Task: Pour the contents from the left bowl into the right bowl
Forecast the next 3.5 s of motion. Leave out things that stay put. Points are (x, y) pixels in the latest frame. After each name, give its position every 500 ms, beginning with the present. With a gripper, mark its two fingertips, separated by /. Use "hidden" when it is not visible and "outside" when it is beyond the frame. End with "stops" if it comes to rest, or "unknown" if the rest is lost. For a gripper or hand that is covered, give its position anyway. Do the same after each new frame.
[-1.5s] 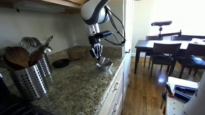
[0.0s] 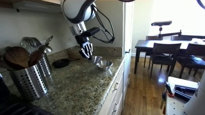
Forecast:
small steel bowl: (94, 60) (91, 64) (87, 68) (86, 71) (85, 75) (84, 77) stops
gripper: (91, 59)/(90, 60) (88, 64)/(87, 65) (84, 67)/(84, 68) (81, 73)/(81, 75) (81, 77)/(81, 78) (81, 77)/(80, 80) (82, 74)/(77, 82) (82, 73)/(77, 82)

